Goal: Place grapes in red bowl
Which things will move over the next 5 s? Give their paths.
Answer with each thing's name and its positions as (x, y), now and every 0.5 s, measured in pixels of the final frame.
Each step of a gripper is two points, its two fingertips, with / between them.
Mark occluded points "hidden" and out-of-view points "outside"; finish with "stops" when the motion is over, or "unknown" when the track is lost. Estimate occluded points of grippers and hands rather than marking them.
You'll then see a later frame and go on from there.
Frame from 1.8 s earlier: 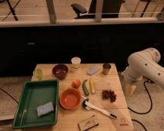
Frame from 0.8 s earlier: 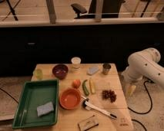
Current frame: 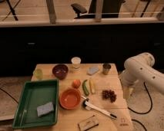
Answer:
robot's right gripper: (125, 98)/(120, 80) (124, 99)/(118, 81) (122, 100)/(115, 83) (120, 102)/(113, 85) (119, 103)/(111, 86) (118, 104)/(110, 88) (118, 105)/(109, 89) (117, 105)/(108, 89) (117, 106)/(109, 90) (118, 106)/(109, 91) (118, 107)/(109, 91)

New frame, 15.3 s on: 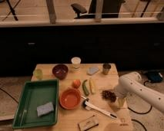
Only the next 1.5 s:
robot's right gripper: (119, 107)/(108, 92) (119, 107)/(108, 92) (119, 107)/(108, 92) (116, 104)/(111, 96)

